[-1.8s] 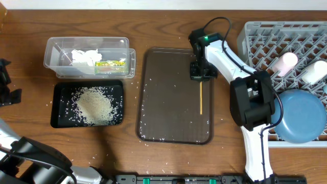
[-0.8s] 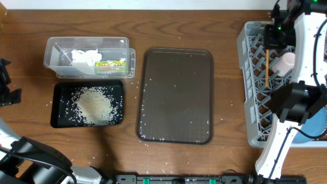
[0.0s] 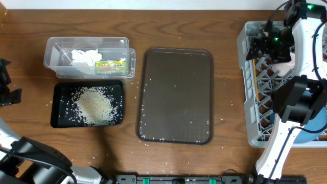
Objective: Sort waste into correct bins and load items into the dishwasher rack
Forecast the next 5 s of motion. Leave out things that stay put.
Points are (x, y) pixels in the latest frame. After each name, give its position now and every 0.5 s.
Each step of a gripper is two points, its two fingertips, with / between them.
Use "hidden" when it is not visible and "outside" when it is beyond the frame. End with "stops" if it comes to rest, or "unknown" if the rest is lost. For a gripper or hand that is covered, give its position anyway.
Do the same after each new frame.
right gripper: (248, 59)/(275, 62) (254, 50)/(280, 53) (242, 107)/(270, 76) (241, 111)/(271, 87) (239, 115)/(271, 97) (231, 117)/(262, 101) (221, 111)/(251, 104) (223, 111)/(251, 104) (226, 109)/(255, 100) (229, 107)/(259, 100) (232, 106)/(262, 102)

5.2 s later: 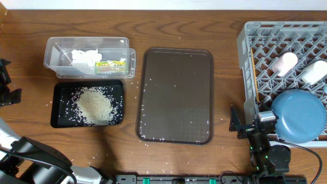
left gripper: (10, 62)/(20, 91) (10, 62)/(20, 91) (5, 59)/(16, 88) (18, 37)/(34, 35) (49, 59)/(75, 68) (80, 92)/(103, 103) (85, 101)/(117, 108) (97, 112)/(115, 105) (93, 106)/(116, 101) (90, 105)/(115, 102) (87, 105)/(114, 104)

